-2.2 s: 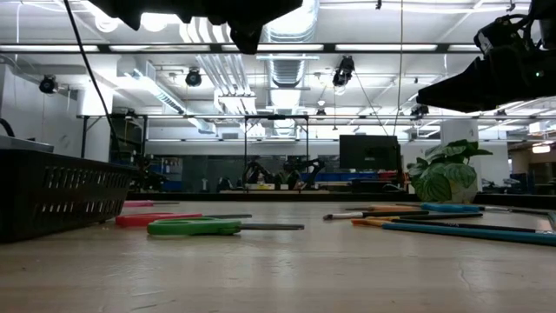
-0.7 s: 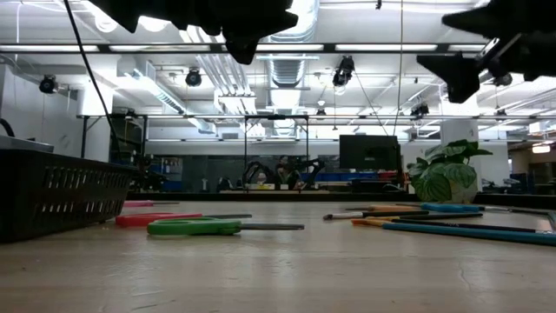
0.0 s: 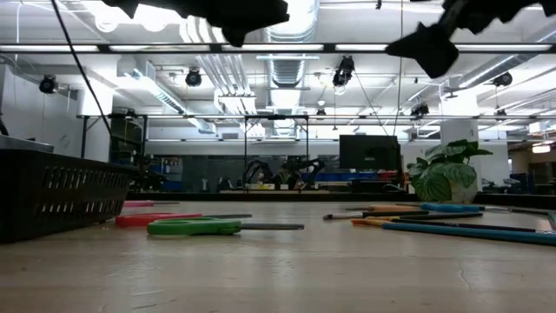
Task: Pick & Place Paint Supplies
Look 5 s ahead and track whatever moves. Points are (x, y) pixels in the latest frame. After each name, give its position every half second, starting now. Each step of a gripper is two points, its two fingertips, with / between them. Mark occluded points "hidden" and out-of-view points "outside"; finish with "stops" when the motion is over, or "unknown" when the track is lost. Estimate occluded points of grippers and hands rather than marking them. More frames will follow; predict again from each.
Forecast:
blue paintbrush: (485, 234) (485, 234) (485, 234) (485, 234) (484, 234) (483, 234) (483, 234) (482, 234) (484, 212) (466, 158) (404, 97)
thin black paintbrush with gold ferrule: (422, 217) (422, 217) (422, 217) (422, 217) (432, 217) (440, 217) stops
robot's left gripper: (288, 20)/(286, 10) (244, 35)/(240, 26) (240, 39)/(236, 30) (239, 45)/(236, 35) (239, 44)/(236, 34) (239, 44)/(236, 34) (239, 44)/(236, 34) (239, 44)/(236, 33) (239, 44)/(236, 33) (239, 45)/(235, 34) (234, 30)/(227, 17)
robot's right gripper: outside/(384, 49) (403, 52)/(403, 100) (430, 135)/(432, 162) (456, 228)/(451, 227) (459, 245)/(453, 239) (454, 257)/(454, 245) (456, 255)/(452, 247) (452, 248)/(452, 248) (438, 228)/(438, 228) (382, 131)/(382, 131) (343, 32)/(344, 33)

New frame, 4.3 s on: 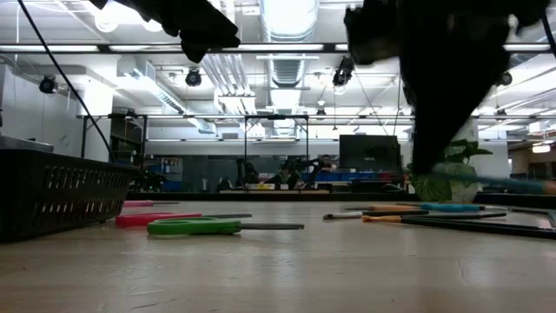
blue paintbrush: (491, 182) (428, 121) (366, 61) (303, 14) (274, 13) (264, 8) (243, 9) (224, 13) (229, 23) stops
robot's left gripper: (239, 44)/(236, 34) (236, 37)/(231, 25) (234, 14)/(223, 3) (232, 20)/(222, 9) (232, 23)/(222, 12) (232, 23)/(222, 12) (234, 14)/(225, 3) (236, 18)/(228, 7) stops
robot's right gripper: (409, 173)/(409, 173) (354, 65)/(354, 65) outside outside outside outside outside outside outside outside outside

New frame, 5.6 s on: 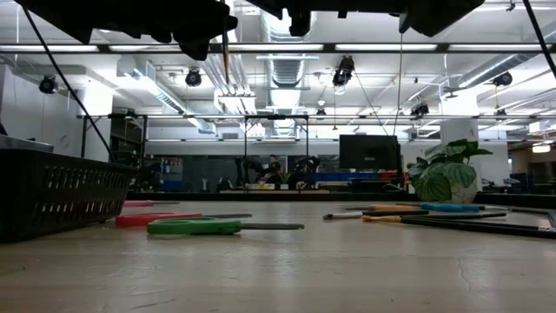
blue paintbrush: (224, 21) (224, 23) (224, 23) (225, 23) (225, 23) (225, 25) (225, 26) (224, 27) (224, 30) (223, 36) (223, 42)
robot's left gripper: (236, 21)/(228, 11) (232, 18)/(232, 17) (233, 18)/(231, 17) (233, 20)/(232, 18) (234, 19)/(232, 18) (233, 20)/(232, 19) (233, 21)/(232, 20) (233, 23)/(232, 21) (233, 23)/(231, 22) (234, 30)/(233, 29) (231, 52)/(230, 51)
robot's right gripper: outside outside outside outside outside outside outside outside outside outside/(402, 12) outside/(401, 11)

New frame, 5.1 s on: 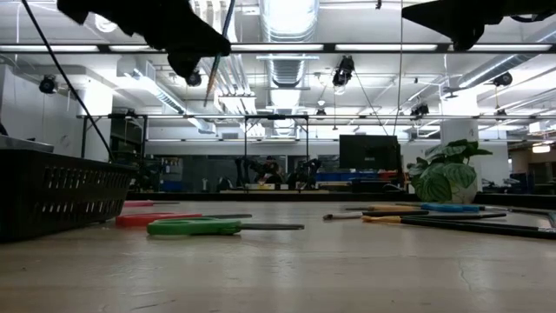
blue paintbrush: (222, 43) (170, 34) (103, 38) (48, 11) hidden hidden hidden hidden hidden hidden hidden
robot's left gripper: (229, 50)/(228, 48) (182, 39)/(182, 37) (121, 47)/(122, 44) outside outside outside outside outside outside outside outside

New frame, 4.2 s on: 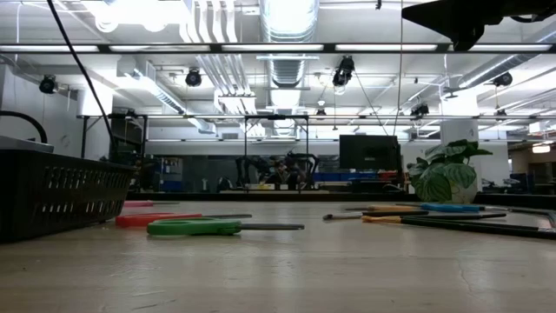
robot's right gripper: outside/(401, 11) outside/(401, 11) outside/(401, 11) outside/(401, 11) outside/(401, 11) outside/(401, 12) outside outside outside/(417, 29) (447, 59)/(445, 92) (471, 146)/(469, 169)

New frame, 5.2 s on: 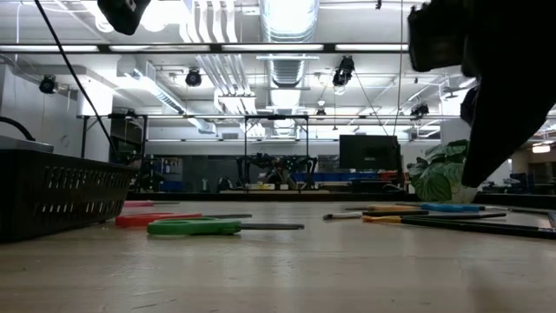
black paintbrush with silver ferrule: (480, 225) (480, 226) (480, 227) (480, 227) (481, 227) (482, 227) (481, 227) (479, 226) (469, 217) (425, 179) (358, 121)
black paintbrush with orange bristles: (467, 227) (463, 228) (459, 230) (457, 230) stops
robot's right gripper: (466, 178)/(464, 190) (453, 224)/(451, 218) (449, 228)/(445, 227) (435, 226)/(435, 218) (444, 242)/(446, 227) (457, 249)/(459, 235) (455, 243)/(455, 236) (455, 238)/(455, 238) (447, 228)/(447, 228) (399, 188)/(399, 188) (315, 108)/(316, 108)

